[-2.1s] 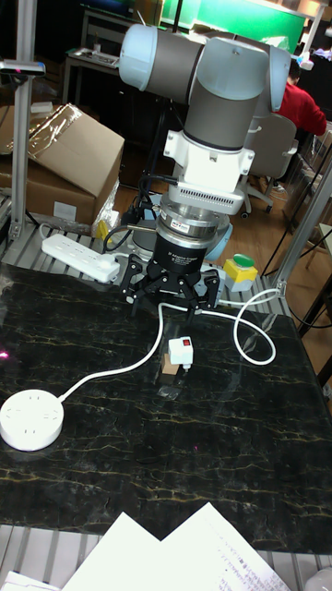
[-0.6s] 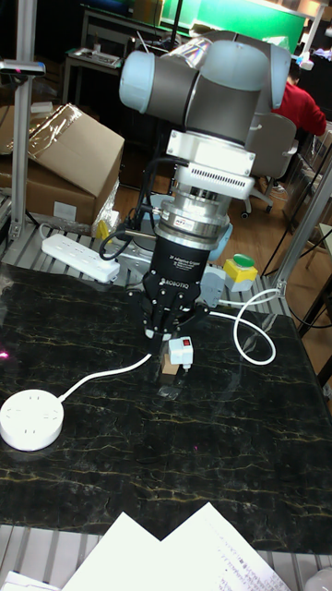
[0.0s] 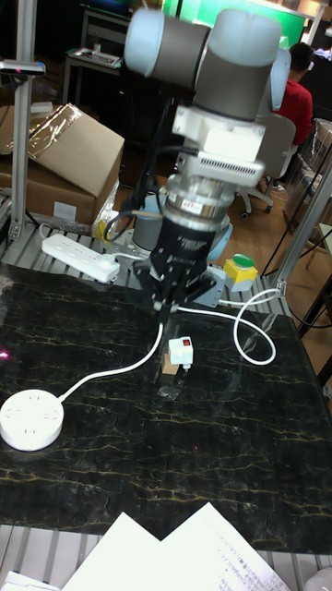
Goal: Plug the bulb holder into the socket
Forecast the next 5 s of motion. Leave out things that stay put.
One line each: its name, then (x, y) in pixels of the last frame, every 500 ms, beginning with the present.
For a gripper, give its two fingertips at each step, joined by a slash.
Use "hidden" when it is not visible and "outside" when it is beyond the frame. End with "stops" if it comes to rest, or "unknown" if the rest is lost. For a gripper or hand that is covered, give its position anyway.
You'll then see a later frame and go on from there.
black two-finger gripper: (161, 323)/(165, 324) (161, 315)/(165, 316) (161, 306)/(166, 306) (160, 304)/(165, 305) (158, 306)/(162, 306) (157, 307)/(160, 307) (158, 305)/(162, 305) (161, 303)/(164, 303) (171, 314)/(174, 314) (182, 328)/(186, 328) (194, 343)/(198, 343)

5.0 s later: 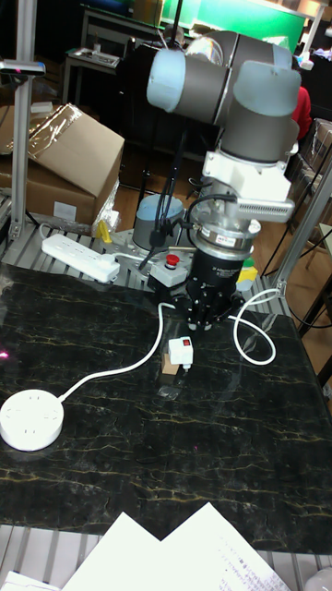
black two-finger gripper: (194, 343)/(198, 343) (179, 330)/(183, 330) (164, 317)/(168, 317) (172, 321)/(176, 321) (186, 330)/(189, 329) (183, 340)/(187, 339) (177, 351)/(180, 350) (170, 361)/(174, 361) (173, 359)/(177, 359) (177, 357)/(181, 356) (178, 356)/(181, 356)

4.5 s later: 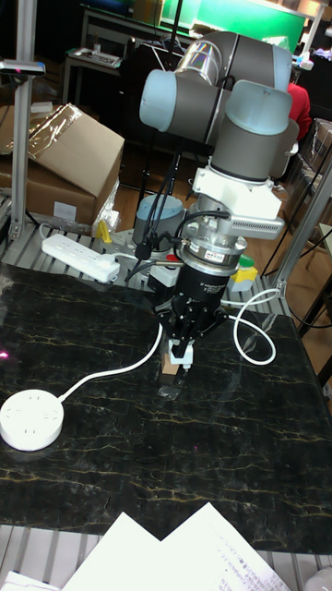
black two-finger gripper: (177, 357)/(181, 356) (178, 356)/(181, 356) (178, 357)/(183, 355) (176, 358)/(185, 356) (176, 359)/(184, 357) (176, 361)/(182, 360) (174, 373)/(177, 372) (168, 398)/(171, 397) (172, 382)/(175, 381) (176, 363)/(180, 361) (180, 353)/(183, 352)

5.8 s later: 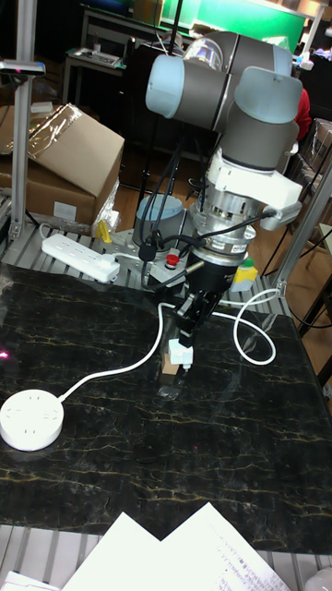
black two-finger gripper: (184, 347)/(187, 345) (192, 340)/(195, 338) (202, 331)/(204, 329) (200, 334)/(202, 332) (193, 343)/(194, 340) (191, 347)/(191, 344) (192, 349)/(193, 346) (197, 357)/(199, 355) (202, 366)/(204, 364) (205, 372)/(208, 370) (200, 370)/(203, 368)

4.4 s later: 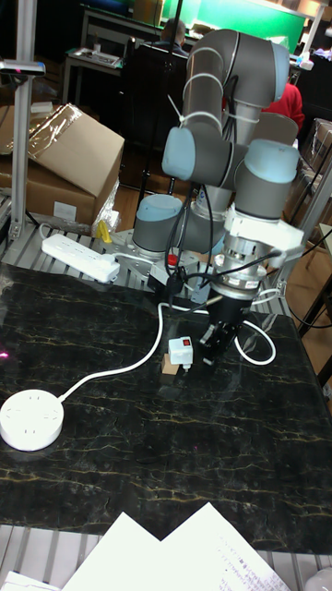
black two-finger gripper: (206, 373)/(209, 371) (201, 371)/(204, 368) (196, 364)/(199, 362) (188, 343)/(190, 341) (181, 326)/(183, 324) (185, 324)/(186, 322) (188, 323)/(189, 320) (190, 323)/(190, 320) (191, 331)/(190, 324) (192, 338)/(189, 327) (193, 345)/(189, 330)

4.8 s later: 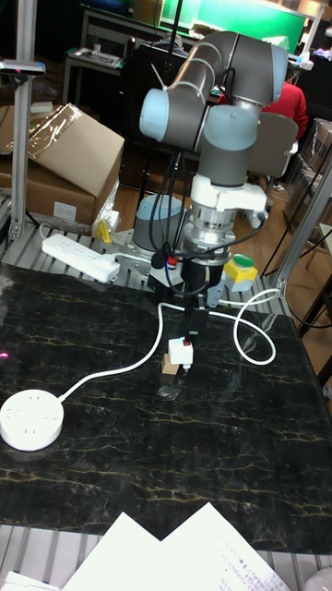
white bulb holder with red switch: (181, 353) (181, 353) (181, 353) (181, 353) (181, 353) (181, 353) (182, 354) (182, 354) (182, 354) (182, 355) (188, 345)
black two-finger gripper: (192, 343)/(189, 329) (193, 347)/(189, 333) (193, 351)/(189, 337) (193, 353)/(188, 339) (192, 352)/(188, 340) (192, 354)/(188, 341) (193, 355)/(188, 343) (193, 356)/(188, 343) (194, 357)/(189, 344) (194, 358)/(189, 344) (195, 347)/(195, 335)

